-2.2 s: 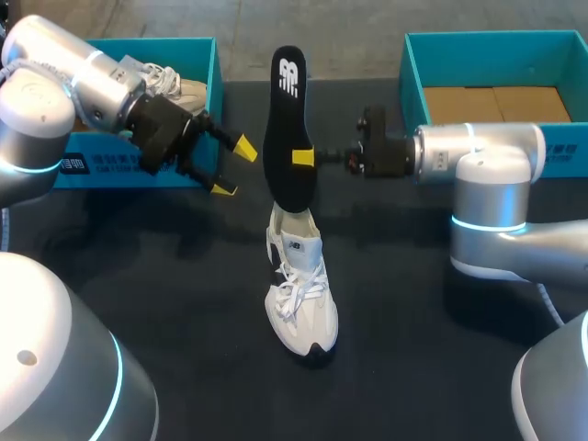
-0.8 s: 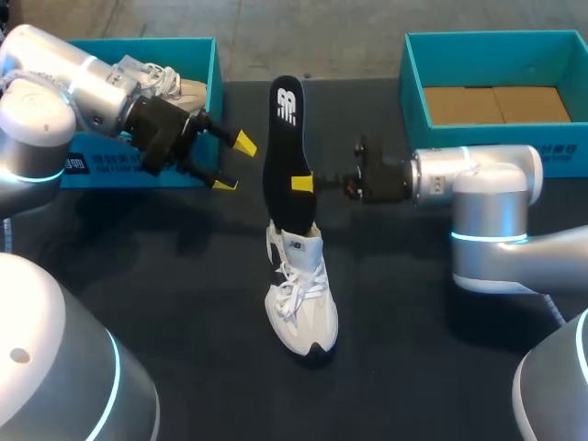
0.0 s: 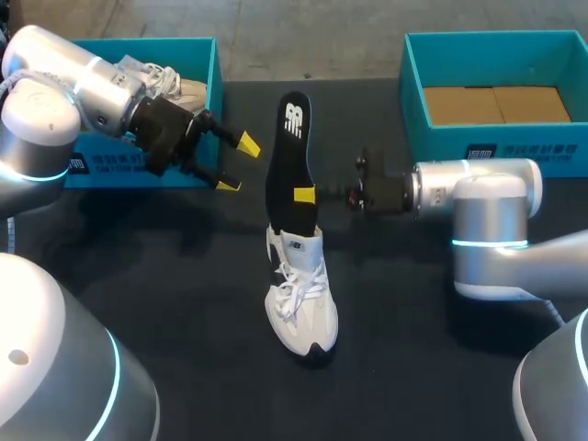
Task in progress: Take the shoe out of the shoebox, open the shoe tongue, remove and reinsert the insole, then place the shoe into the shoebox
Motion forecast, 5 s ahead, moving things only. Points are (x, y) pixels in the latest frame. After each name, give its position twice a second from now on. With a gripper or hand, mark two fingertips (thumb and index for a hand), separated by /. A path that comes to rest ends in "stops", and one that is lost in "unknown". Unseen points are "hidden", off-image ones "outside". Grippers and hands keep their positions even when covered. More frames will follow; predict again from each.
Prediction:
black insole: (292, 174) (290, 182) (290, 185) (288, 188) (288, 188) (289, 191) (291, 190) (291, 189) (291, 190) (293, 197) (294, 205)
robot's right gripper: (294, 195)/(294, 194) (291, 204)/(291, 203) (292, 207)/(292, 207) (291, 212)/(291, 212) (291, 211)/(291, 210) (291, 218)/(292, 217) (291, 215)/(291, 211) (288, 206)/(288, 201) (285, 200)/(285, 199) (287, 209)/(287, 208) (289, 218)/(289, 218)

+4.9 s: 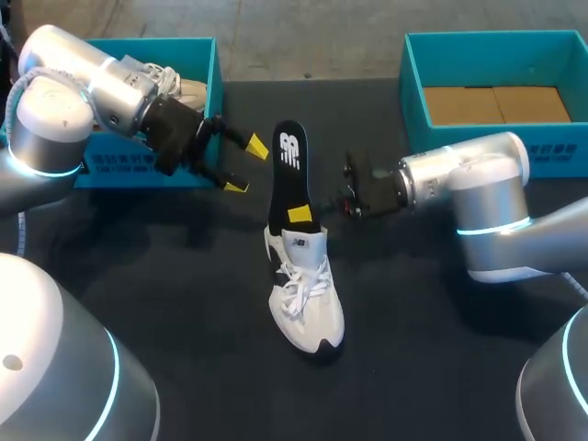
black insole: (294, 204) (293, 208) (294, 210) (295, 218) (296, 220) (296, 220) (296, 232) (298, 241) (300, 242) (299, 243) (300, 249)
robot's right gripper: (289, 216)/(289, 216) (288, 218)/(288, 216) (286, 208)/(286, 205) (286, 218)/(286, 218) (286, 221)/(286, 218) (286, 207)/(286, 203) (282, 210)/(282, 210) (279, 230)/(279, 229) (281, 217)/(281, 213) (286, 207)/(286, 204) (283, 214)/(283, 214)

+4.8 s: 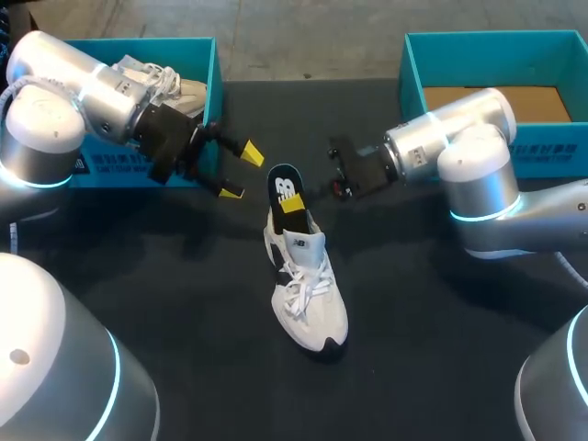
black insole: (299, 244) (301, 257) (302, 262) (302, 262) (303, 264) (305, 270) (306, 273) stops
robot's right gripper: (282, 208)/(282, 207) (283, 224)/(283, 224) (282, 224)/(281, 222) (284, 213)/(284, 210) (282, 212)/(282, 212) (283, 227)/(283, 227) (279, 225)/(279, 222) (284, 216)/(285, 213) (293, 212)/(293, 211) (286, 216)/(286, 215) (284, 217)/(285, 213)

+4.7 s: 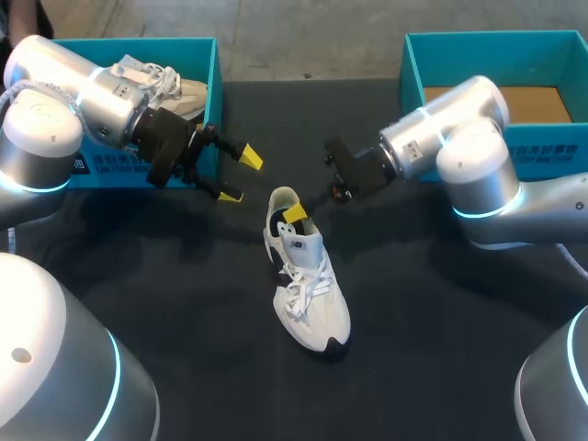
human hand: outside outside outside (85, 16)/(91, 23) (79, 23)/(75, 31) (143, 13)/(145, 22) (157, 9)/(160, 18) (156, 8)/(159, 17) (159, 8)/(162, 18) (151, 8)/(154, 22) outside
robot's left gripper: (259, 166)/(241, 196) (258, 165)/(241, 194) (254, 166)/(237, 195) (256, 167)/(239, 195) (253, 160)/(236, 190) (229, 140)/(212, 170) (201, 118)/(183, 147) (194, 112)/(175, 139) (190, 97)/(167, 124) stops
robot's right gripper: (286, 219)/(286, 219) (284, 211)/(286, 203) (285, 202)/(287, 193) (288, 202)/(291, 193) (300, 189)/(303, 186) (310, 187)/(310, 187) (310, 185)/(310, 185) (304, 195)/(304, 195) (303, 212)/(303, 212) (301, 210)/(301, 210) (304, 214)/(304, 214)

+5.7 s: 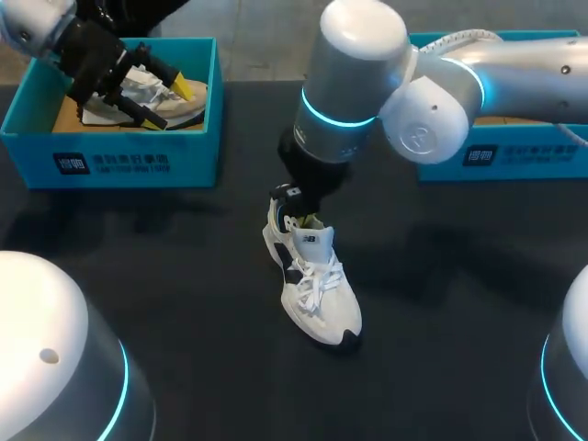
human hand: outside outside (140, 40)/(133, 50) (156, 38)/(149, 48) (170, 36)/(163, 46) (172, 36)/(164, 46) (172, 37)/(164, 47) (169, 39)/(163, 48) stops
robot's right gripper: (300, 221)/(300, 221) (294, 226)/(294, 226) (300, 239)/(300, 239) (290, 232)/(290, 232) (291, 229)/(291, 229) (291, 233)/(291, 233) (298, 236)/(298, 236) (302, 228)/(302, 228) (303, 234)/(303, 234) (303, 240)/(303, 240) (286, 246)/(316, 238)

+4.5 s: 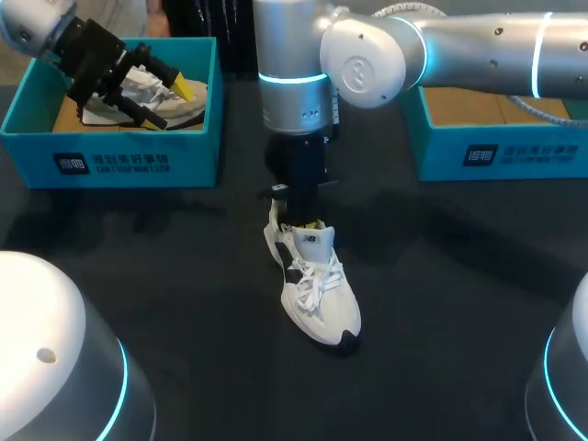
human hand: (167, 40)/(161, 49) (165, 39)/(159, 48) (164, 39)/(157, 48) (164, 39)/(157, 48) (163, 38)/(157, 47) (163, 37)/(156, 46) (163, 36)/(155, 46) (163, 36)/(154, 45) (160, 34)/(152, 43) (146, 34)/(139, 43) (124, 30)/(117, 39)
robot's right gripper: (303, 240)/(303, 240) (286, 246)/(316, 238) (274, 249)/(319, 238) (275, 246)/(321, 236) (272, 230)/(320, 218) (271, 244)/(324, 233) (289, 246)/(343, 235) (290, 270)/(322, 267) (302, 274)/(327, 270) (311, 249)/(330, 245) (302, 240)/(320, 235)

